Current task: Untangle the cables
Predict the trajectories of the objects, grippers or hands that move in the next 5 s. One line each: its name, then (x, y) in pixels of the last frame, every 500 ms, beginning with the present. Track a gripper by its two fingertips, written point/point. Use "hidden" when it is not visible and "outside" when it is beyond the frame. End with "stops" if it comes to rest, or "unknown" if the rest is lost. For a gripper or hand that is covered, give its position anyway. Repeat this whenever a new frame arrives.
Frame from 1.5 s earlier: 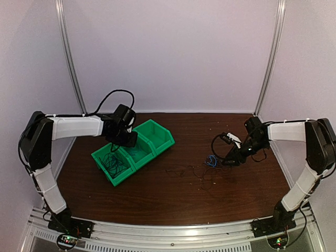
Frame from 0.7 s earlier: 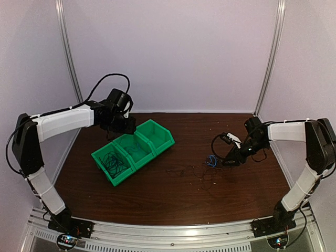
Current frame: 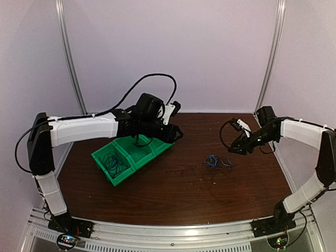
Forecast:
blue cable: (215, 161) (215, 161) (215, 161) (216, 161) (213, 149) (211, 141) (214, 130) (220, 107) (224, 93) (227, 79) (223, 111)
short black cable: (208, 172) (208, 172) (208, 172) (208, 172) (209, 167) (209, 163) (209, 161) (212, 168) (211, 170) (211, 172) (207, 172)
robot's left gripper: (175, 133)/(182, 136) (194, 148)/(200, 150) (185, 149)/(191, 150) (182, 148)/(188, 149) (194, 151)/(200, 155) (203, 133)/(209, 138) (219, 143)/(221, 145) (217, 156)/(218, 157) (213, 162)/(215, 164) (211, 163)/(214, 167) (206, 140)/(212, 145)
robot's right gripper: (229, 151)/(232, 146) (229, 150)/(232, 146) (216, 160)/(219, 158) (212, 162)/(213, 161) (215, 136)/(215, 136) (216, 129)/(216, 129) (217, 118)/(217, 118) (223, 85)/(223, 85) (232, 66)/(232, 66) (243, 51)/(243, 50) (233, 85)/(233, 85)

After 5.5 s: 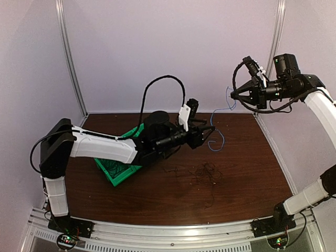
blue cable: (222, 119) (223, 124) (223, 128) (201, 119) (175, 107) (148, 117) (135, 136) (134, 141) (135, 147) stops
robot's left gripper: (207, 122)/(214, 128) (213, 125)/(216, 127) (215, 127)/(215, 127) (195, 107)/(195, 107) (166, 92)/(166, 92) (140, 108)/(140, 108) (128, 122)/(128, 122) (124, 131)/(124, 131) (132, 138)/(132, 138) (134, 142)/(134, 142) (130, 139)/(134, 140)
robot's right gripper: (232, 96)/(232, 96) (231, 100)/(231, 99) (230, 102)/(229, 102) (231, 106)/(232, 100) (232, 135)/(234, 130) (230, 141)/(233, 136) (230, 141)/(232, 136) (230, 142)/(232, 137) (230, 143)/(232, 137) stops

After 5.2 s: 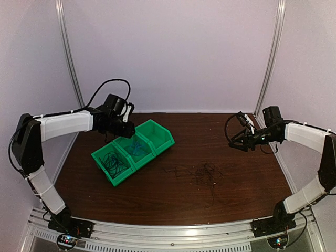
short black cable: (207, 172) (207, 172) (207, 172) (207, 172) (207, 172) (207, 172) (207, 172) (208, 172) (209, 160) (209, 142) (212, 116)
robot's left gripper: (128, 131)/(134, 132) (139, 133)/(146, 135) (142, 144)/(145, 145) (138, 145)/(138, 145) (134, 135)/(141, 138) (164, 137)/(170, 140) (177, 145)/(182, 148) (181, 148)/(186, 151) (201, 145)/(205, 150) (218, 145)/(222, 150) (219, 162)/(219, 162)
robot's right gripper: (229, 145)/(232, 140) (229, 145)/(232, 140) (229, 145)/(232, 140) (229, 145)/(232, 140) (229, 146)/(232, 141) (220, 158)/(222, 153) (217, 166)/(219, 162) (217, 166)/(217, 166) (214, 148)/(214, 148) (213, 132)/(213, 131) (224, 83)/(224, 83)

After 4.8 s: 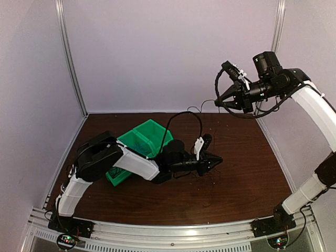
short black cable: (209, 124) (219, 101) (224, 96) (228, 92) (217, 106) (212, 112) (211, 113) (196, 119) (177, 115) (160, 118) (153, 135)
robot's left gripper: (221, 159)/(222, 160) (215, 164)/(215, 164) (206, 152)/(207, 153) (195, 138)/(200, 144) (204, 123)/(210, 129) (215, 124)/(220, 130) (216, 128)/(216, 128) (206, 121)/(206, 121) (187, 113)/(187, 113) (168, 110)/(168, 110) (161, 126)/(161, 126)
robot's right gripper: (216, 104)/(216, 104) (231, 71)/(230, 71) (236, 71)/(236, 71) (237, 77)/(237, 77) (225, 95)/(225, 94) (221, 97)/(221, 97) (220, 96)/(220, 96) (232, 112)/(234, 110) (232, 140)/(235, 136) (231, 142)/(234, 138) (231, 143)/(234, 139)

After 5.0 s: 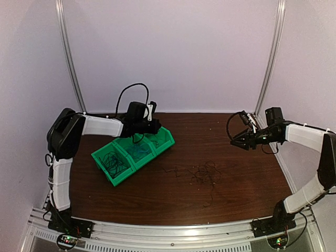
robot's left gripper: (161, 126)/(161, 126) (158, 127)/(160, 127) (152, 112)/(158, 111) (154, 121)/(156, 121) (152, 132)/(157, 132) (145, 128)/(152, 128) (174, 124)/(179, 128) (175, 165)/(180, 171) (184, 170)/(187, 173) (183, 170)/(186, 172) (182, 159)/(182, 159)
robot's right gripper: (231, 143)/(234, 139) (231, 143)/(234, 139) (231, 143)/(234, 139) (231, 143)/(234, 139) (231, 144)/(234, 140) (231, 145)/(233, 141) (224, 152)/(225, 147) (212, 170)/(214, 163) (213, 172)/(214, 165) (211, 175)/(212, 167) (208, 178)/(209, 173)

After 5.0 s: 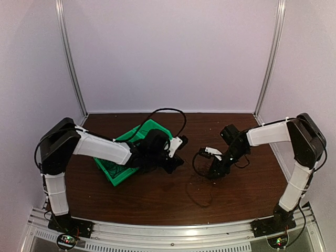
long black cable: (200, 175) (188, 150) (169, 123) (134, 118) (142, 110) (146, 105) (146, 105) (155, 100) (168, 94) (171, 92) (174, 90)
robot's left gripper: (183, 162)/(183, 162) (161, 109)/(161, 109) (133, 52)/(133, 52) (120, 29)/(120, 29) (135, 26)/(135, 26) (143, 6)/(143, 6) (143, 8)/(143, 8) outside outside outside outside
robot's right gripper: (208, 178)/(209, 173) (213, 173)/(213, 172) (218, 169)/(218, 168) (218, 164)/(220, 160) (187, 141)/(189, 130) (148, 157)/(151, 145) (146, 167)/(148, 164) (179, 166)/(180, 165) (210, 154)/(212, 153) (228, 148)/(230, 148) (234, 147)/(234, 147)

